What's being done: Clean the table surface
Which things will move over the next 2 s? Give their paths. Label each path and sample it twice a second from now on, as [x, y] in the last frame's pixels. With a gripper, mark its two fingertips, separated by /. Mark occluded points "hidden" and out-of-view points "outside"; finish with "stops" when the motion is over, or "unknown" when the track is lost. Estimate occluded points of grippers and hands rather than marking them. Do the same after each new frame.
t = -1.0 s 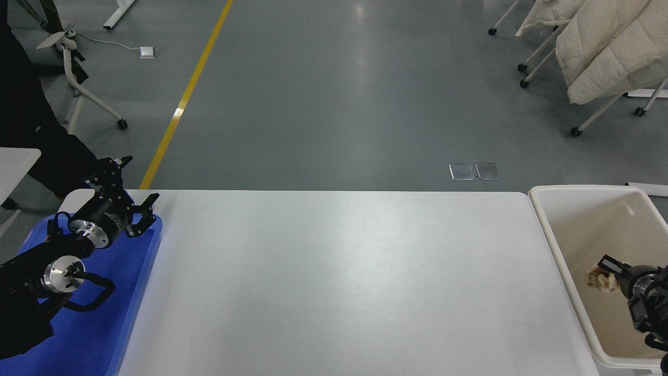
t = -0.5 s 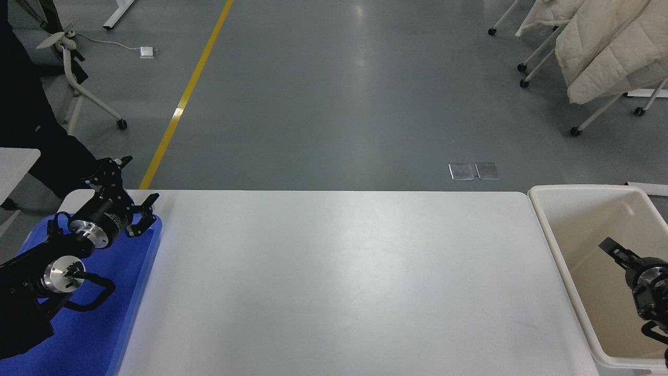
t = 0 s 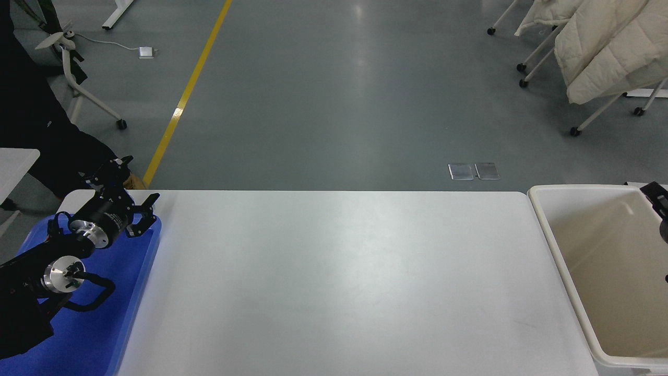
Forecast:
robot's right gripper: [643, 198]/outside [656, 149]/[667, 188] [594, 124]/[586, 166] [510, 128]/[486, 165] [483, 150]/[452, 178]

